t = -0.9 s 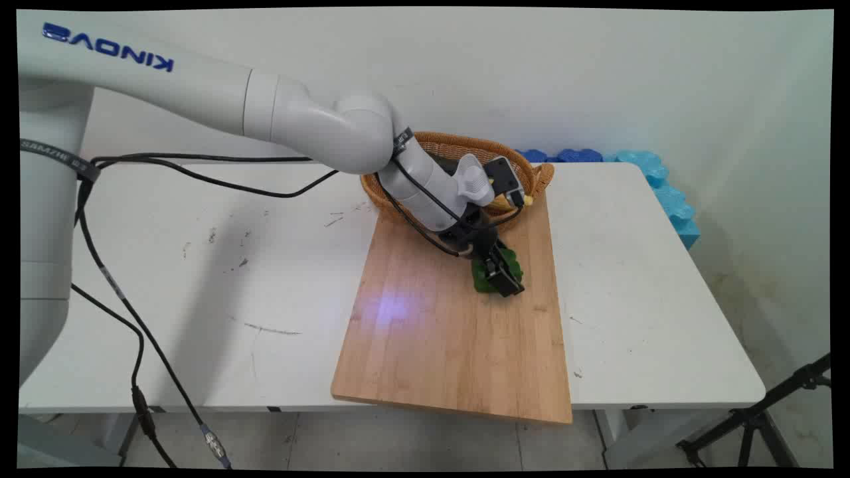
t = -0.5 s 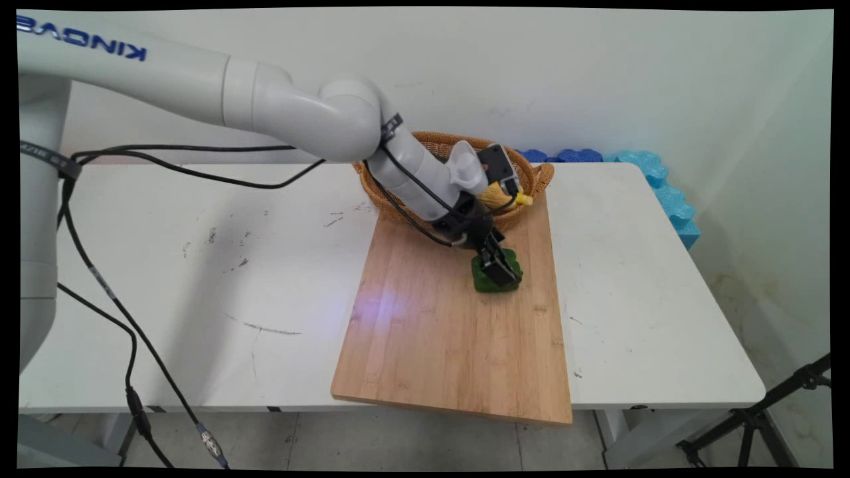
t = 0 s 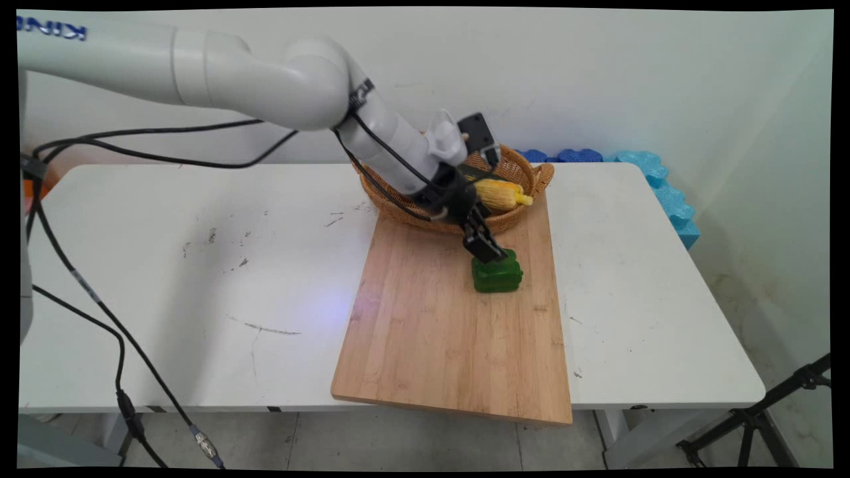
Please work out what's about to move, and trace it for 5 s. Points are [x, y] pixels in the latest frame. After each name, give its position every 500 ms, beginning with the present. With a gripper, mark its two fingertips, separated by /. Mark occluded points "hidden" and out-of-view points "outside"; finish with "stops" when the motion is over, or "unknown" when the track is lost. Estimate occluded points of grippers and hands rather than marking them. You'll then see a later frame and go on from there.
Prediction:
yellow-brown potato: hidden [418, 185] [418, 185] [418, 185] [418, 185] [418, 185] [418, 185] [422, 184] [424, 182] [422, 168] [419, 161]
black robot gripper: [495, 260]/[490, 228] [464, 227]/[461, 194] [450, 212]/[446, 182] [437, 198]/[432, 172] [424, 185]/[418, 162] [428, 192]/[419, 170] [432, 197]/[421, 175] [430, 198]/[421, 179] [432, 194]/[422, 177] [430, 181]/[421, 163] [425, 177]/[417, 157]

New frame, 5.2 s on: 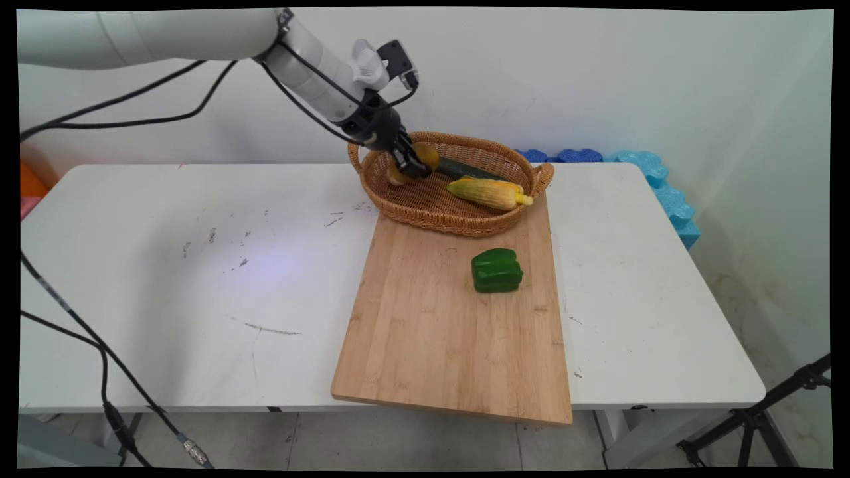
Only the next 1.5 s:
yellow-brown potato: [417, 158] [414, 184] [412, 222] [416, 246]
black robot gripper: [422, 175]/[416, 155] [415, 205]/[412, 181] [413, 242]/[412, 217] [416, 264]/[416, 239]

